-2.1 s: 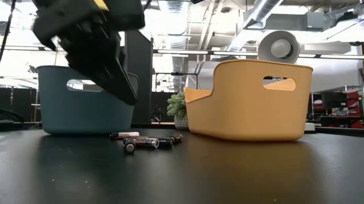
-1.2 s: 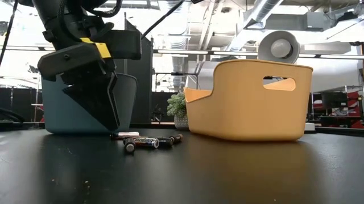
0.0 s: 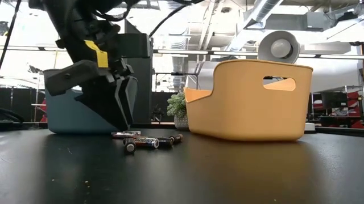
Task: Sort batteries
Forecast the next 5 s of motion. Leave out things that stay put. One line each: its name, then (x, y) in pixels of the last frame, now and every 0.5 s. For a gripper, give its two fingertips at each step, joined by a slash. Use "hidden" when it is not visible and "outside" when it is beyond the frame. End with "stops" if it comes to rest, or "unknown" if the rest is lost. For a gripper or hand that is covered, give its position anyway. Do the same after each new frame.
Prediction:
silver Energizer battery: (124, 135) (113, 136) (104, 137) (94, 137) (89, 136) (89, 136) (90, 137) (98, 118) (106, 80) (105, 50) hidden
left gripper: (125, 130)/(131, 124) (121, 137)/(128, 133) (118, 138)/(123, 136) (106, 136)/(113, 134) (85, 136)/(99, 133) (75, 139)/(92, 133) (76, 141)/(88, 136) (86, 124)/(93, 121) (98, 85)/(104, 82) (107, 55)/(110, 53) (114, 66)/(117, 64)

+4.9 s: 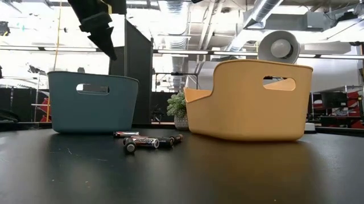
silver Energizer battery: (126, 135) (126, 135) (126, 135) (127, 135) (128, 134) (129, 130) (131, 107) (134, 84) (127, 70) hidden hidden
left gripper: (113, 60)/(116, 58) (115, 88)/(120, 85) (117, 116)/(123, 112) (119, 137)/(127, 133) (123, 136)/(128, 133) (126, 132)/(130, 129) (128, 110)/(131, 107) (129, 87)/(133, 85) (122, 74)/(125, 72) (112, 78)/(116, 77) (117, 73)/(121, 71)

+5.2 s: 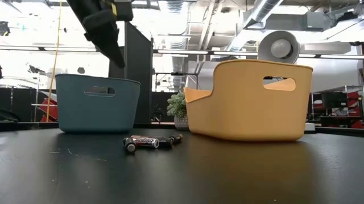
left gripper: (121, 67)/(124, 65) (111, 34)/(115, 31) (97, 3)/(101, 1) (84, 1)/(86, 0) outside (77, 2)/(80, 0) outside outside outside outside outside
right gripper: outside outside (115, 60)/(121, 63) (119, 115)/(124, 115) (123, 121)/(129, 120) (127, 126)/(134, 124) (124, 134)/(132, 133) (121, 142)/(128, 140) (126, 146)/(132, 142) (131, 152)/(134, 144) (132, 151)/(135, 145)

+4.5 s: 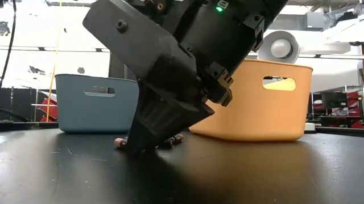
black and copper battery: (129, 144) (130, 144) (126, 144) (116, 141) (98, 112) (99, 26) (137, 6) (159, 3) (167, 15) (188, 35) (217, 54)
right gripper: (131, 152)/(134, 144) (132, 151)/(135, 145) (136, 149)/(138, 146) (128, 146)/(131, 143) (113, 116)/(117, 113) (115, 30)/(118, 29) (148, 8)/(151, 7) (166, 4)/(169, 4) (172, 15)/(175, 14) (193, 35)/(196, 33) (220, 54)/(222, 52)

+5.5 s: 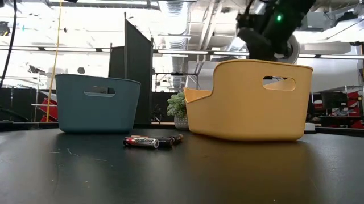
silver Energizer battery: (141, 142) (141, 142) (141, 142) (141, 142) (141, 142) (141, 142) (141, 142) (141, 142) (141, 142) (142, 143) (96, 145)
black and copper battery: (146, 139) (146, 139) (146, 139) (146, 139) (146, 139) (146, 139) (146, 139) (146, 139) (146, 139) (149, 140) (154, 140)
left gripper: (74, 2)/(77, 1) (83, 11)/(86, 7) (103, 24)/(106, 22) (121, 39)/(125, 37) (138, 55)/(143, 52) (156, 70)/(162, 67) (135, 64)/(143, 61) (123, 68)/(134, 68) (125, 110)/(140, 109) (132, 137)/(147, 134) (139, 142)/(147, 139)
right gripper: (248, 75)/(251, 73) (227, 89)/(230, 87) (229, 93)/(233, 91) (228, 91)/(233, 89) (227, 90)/(233, 87) (226, 88)/(233, 86) (202, 30)/(209, 28) (181, 5)/(190, 3) (177, 2)/(186, 0) stops

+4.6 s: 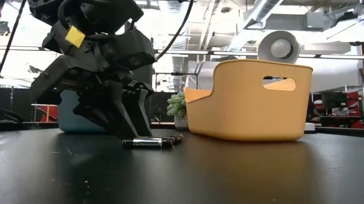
silver Energizer battery: (142, 143) (84, 145) (35, 151) (2, 155) (14, 152) stops
black and copper battery: (154, 143) (150, 147) (192, 159) (257, 177) (248, 186) (198, 179) (175, 171) (159, 176) (151, 175) (189, 167) (224, 162)
black and copper battery: (150, 140) (155, 140) (151, 140) (111, 142) (83, 141) (69, 141) (78, 141) (75, 141) stops
left gripper: (133, 140)/(148, 138) (140, 142)/(146, 139) (136, 142)/(142, 139) (141, 115)/(146, 112) (139, 115)/(144, 111) (136, 116)/(141, 112) (136, 115)/(141, 112) (139, 111)/(144, 107) (138, 84)/(142, 80) (107, 26)/(110, 22) (110, 11)/(114, 8)
right gripper: (180, 2)/(188, 0) (180, 2)/(188, 0) (181, 3)/(190, 0) (268, 76)/(313, 66) (283, 180)/(363, 184) (206, 118)/(275, 156) (172, 158)/(203, 180) (176, 168)/(195, 180) (163, 154)/(180, 163) (174, 87)/(180, 90) (219, 125)/(242, 128)

